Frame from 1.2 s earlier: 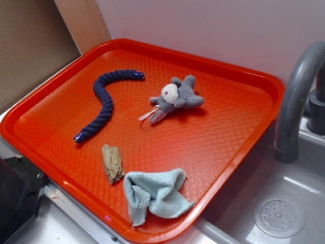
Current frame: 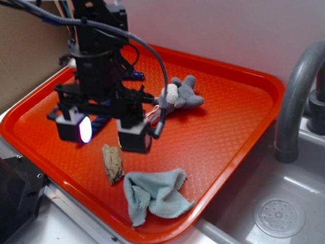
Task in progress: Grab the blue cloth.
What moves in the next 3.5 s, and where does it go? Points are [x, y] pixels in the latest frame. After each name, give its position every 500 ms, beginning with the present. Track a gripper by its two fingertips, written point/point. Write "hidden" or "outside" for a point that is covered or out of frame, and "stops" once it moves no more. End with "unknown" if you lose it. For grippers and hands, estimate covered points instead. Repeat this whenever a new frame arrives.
light blue cloth: [155, 195] [155, 195] [155, 195] [156, 195] [156, 191] [142, 165] [82, 81] [71, 49]
robot's right gripper: [87, 139]/[132, 145] [95, 152]/[137, 160] [96, 152]/[138, 160] [116, 181]/[156, 191] [142, 198]/[179, 212] [135, 171]/[154, 179] [67, 75]/[78, 79] [61, 48]/[71, 50]

